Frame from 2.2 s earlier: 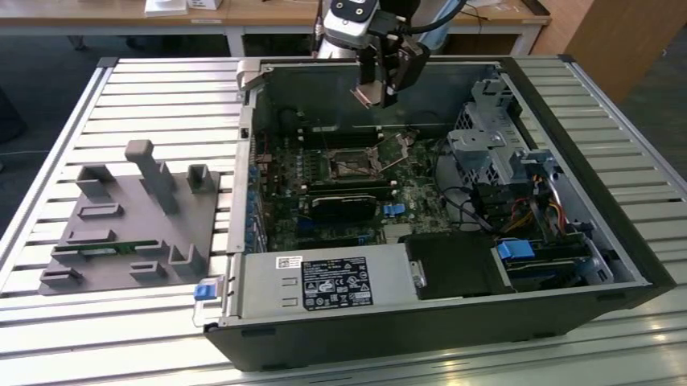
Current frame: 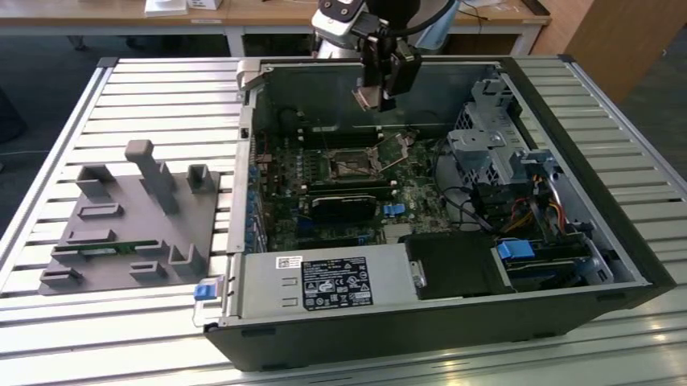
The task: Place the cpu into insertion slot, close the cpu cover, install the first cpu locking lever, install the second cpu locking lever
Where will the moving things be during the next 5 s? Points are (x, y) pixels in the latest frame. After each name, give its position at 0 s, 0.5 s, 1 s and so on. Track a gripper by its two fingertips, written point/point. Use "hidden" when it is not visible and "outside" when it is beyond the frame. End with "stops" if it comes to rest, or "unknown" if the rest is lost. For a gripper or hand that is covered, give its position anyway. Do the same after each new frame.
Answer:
square silver cpu: (371, 98) (371, 100) (371, 103) (371, 105) (370, 107) (370, 109) (370, 110) (369, 112) (368, 113) (368, 115) (367, 119)
gripper: (383, 118)/(370, 98) (382, 122)/(370, 102) (381, 124)/(371, 104) (380, 126)/(371, 106) (380, 128)/(371, 107) (379, 129)/(371, 109) (378, 131)/(370, 110) (378, 132)/(370, 112) (378, 134)/(370, 113) (377, 136)/(370, 115) (377, 139)/(369, 119)

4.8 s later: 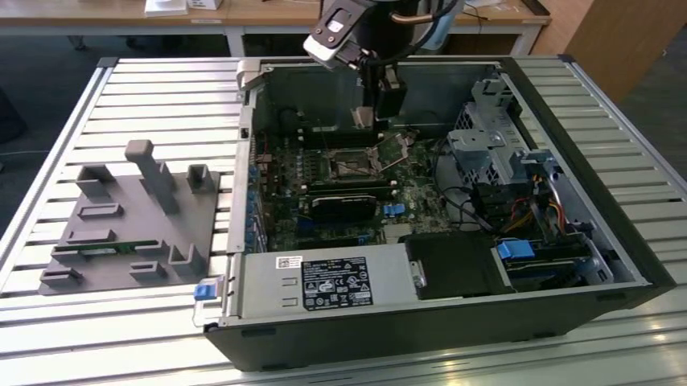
square silver cpu: (367, 117) (366, 122) (366, 125) (366, 127) (366, 128) (365, 129) (365, 130) (365, 132) (365, 134) stops
gripper: (377, 138)/(369, 117) (376, 142)/(368, 121) (375, 145)/(368, 124) (374, 147)/(368, 126) (374, 148)/(368, 127) (373, 150)/(368, 129) (373, 151)/(368, 130) (373, 152)/(368, 131) (373, 154)/(367, 133) stops

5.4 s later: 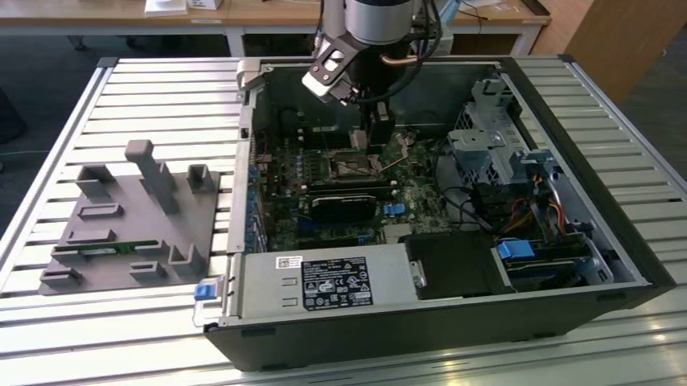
square silver cpu: (364, 139) (362, 142) (360, 145) (360, 147) (359, 148) (359, 149) stops
gripper: (372, 159)/(366, 139) (370, 162)/(364, 141) (368, 164)/(362, 144) (367, 165)/(361, 145) (366, 166)/(361, 147) stops

